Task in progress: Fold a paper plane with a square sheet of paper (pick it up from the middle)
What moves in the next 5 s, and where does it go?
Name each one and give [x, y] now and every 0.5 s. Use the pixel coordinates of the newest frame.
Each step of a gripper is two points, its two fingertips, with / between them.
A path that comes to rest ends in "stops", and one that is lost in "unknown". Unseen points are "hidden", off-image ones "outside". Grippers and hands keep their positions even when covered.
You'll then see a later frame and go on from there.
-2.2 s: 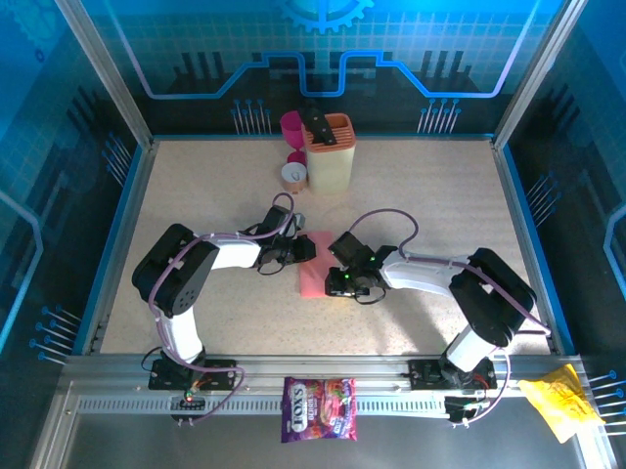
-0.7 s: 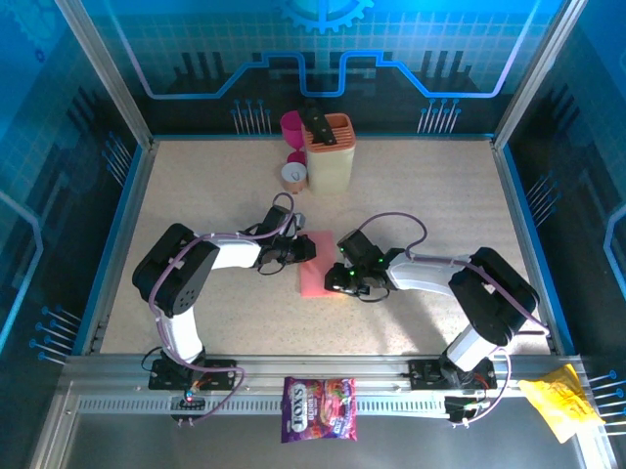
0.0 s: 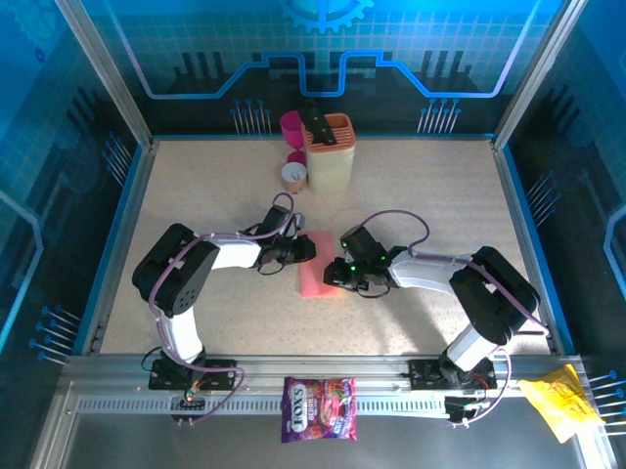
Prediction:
robot's left gripper: [311, 253]/[314, 253] [311, 253]/[314, 253] [311, 253]/[314, 253] [307, 253]/[316, 251] [307, 288]/[322, 294] [316, 292]/[334, 303] [324, 288]/[339, 298] [335, 289]/[336, 289] [334, 292]/[335, 292] [328, 298]/[329, 298] [328, 298]/[328, 298]
robot's right gripper: [327, 280]/[335, 283] [326, 275]/[334, 278] [325, 266]/[331, 269] [329, 268]/[330, 268] [332, 272]/[332, 272] [332, 272]/[332, 272] [331, 272]/[331, 272] [331, 272]/[333, 273] [339, 259]/[349, 262] [329, 253]/[335, 254] [328, 255]/[329, 255]

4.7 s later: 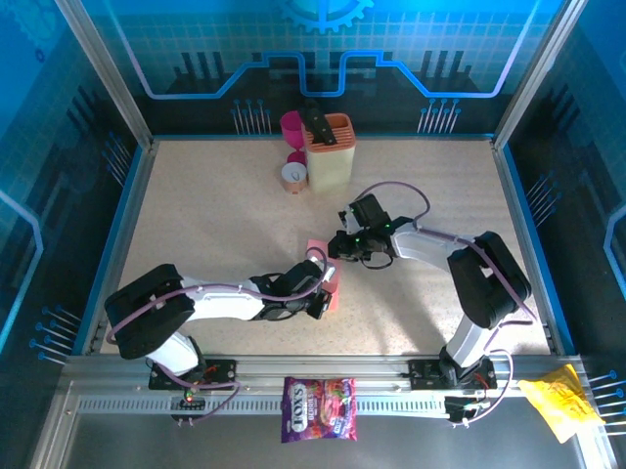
robot's left gripper: [327, 298]/[328, 299] [328, 298]/[329, 299] [333, 292]/[334, 293] [325, 288]/[325, 288] [319, 282]/[319, 282] [313, 279]/[314, 279] [310, 280]/[310, 280] stops

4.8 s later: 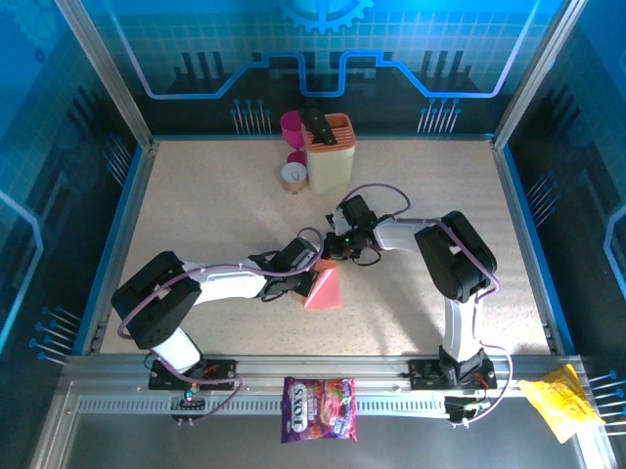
robot's left gripper: [308, 277]/[308, 277] [307, 278]/[308, 278] [309, 277]/[310, 277] [309, 277]/[310, 277] [309, 277]/[310, 277] [309, 276]/[310, 276] [307, 269]/[311, 271] [315, 289]/[316, 289] [311, 293]/[312, 293] [308, 296]/[308, 296] [307, 296]/[308, 296]
robot's right gripper: [321, 257]/[322, 257] [321, 257]/[321, 257] [326, 248]/[326, 248] [323, 273]/[323, 273] [322, 277]/[322, 277] [322, 278]/[322, 278] [320, 277]/[320, 277] [318, 277]/[318, 277] [317, 277]/[317, 277] [318, 277]/[318, 277] [322, 271]/[322, 271]

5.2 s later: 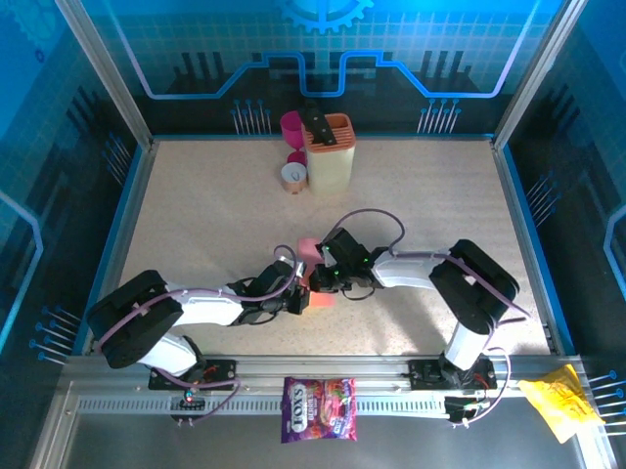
robot's left gripper: [307, 296]/[308, 296] [309, 295]/[309, 295] [310, 294]/[311, 294] [310, 294]/[311, 294] [309, 295]/[310, 295] [305, 303]/[306, 303] [292, 314]/[292, 314] [302, 275]/[302, 275] [307, 271]/[307, 271] stops
robot's right gripper: [312, 286]/[312, 286] [317, 282]/[317, 282] [340, 263]/[340, 263] [322, 273]/[323, 273] [318, 277]/[318, 277] [317, 278]/[317, 278] [318, 276]/[318, 276] [317, 276]/[317, 276] [317, 276]/[317, 276] [321, 275]/[322, 275] [338, 280]/[349, 282]

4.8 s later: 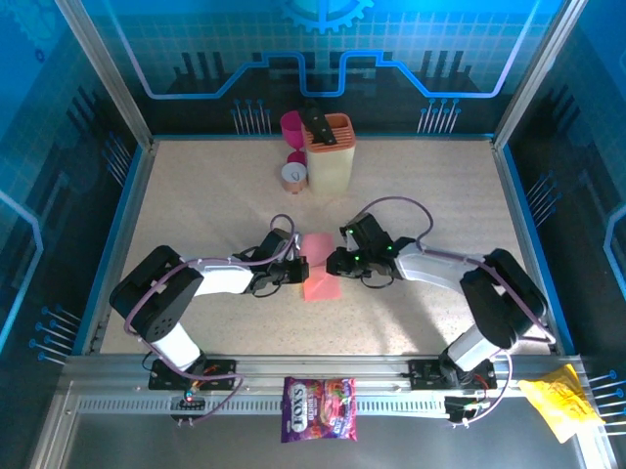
pink folded paper: [319, 267] [320, 266] [320, 266] [319, 266] [319, 265] [320, 264] [339, 260] [358, 257] [377, 253] [349, 273] [335, 276]
robot's left gripper: [306, 271]/[307, 271] [307, 269]/[308, 269] [308, 269]/[308, 269] [308, 269]/[308, 269] [308, 269]/[308, 269] [308, 269]/[309, 269] [308, 269]/[309, 269] [299, 262]/[300, 262] [283, 251]/[286, 250] [262, 250]/[265, 248] [265, 249]/[268, 248]
robot's right gripper: [329, 269]/[334, 270] [342, 286]/[351, 287] [338, 286]/[347, 287] [318, 286]/[327, 286] [322, 278]/[332, 281] [327, 268]/[337, 271] [328, 267]/[332, 269] [341, 254]/[341, 254] [372, 242]/[373, 242] [329, 280]/[335, 275] [339, 268]/[349, 266]

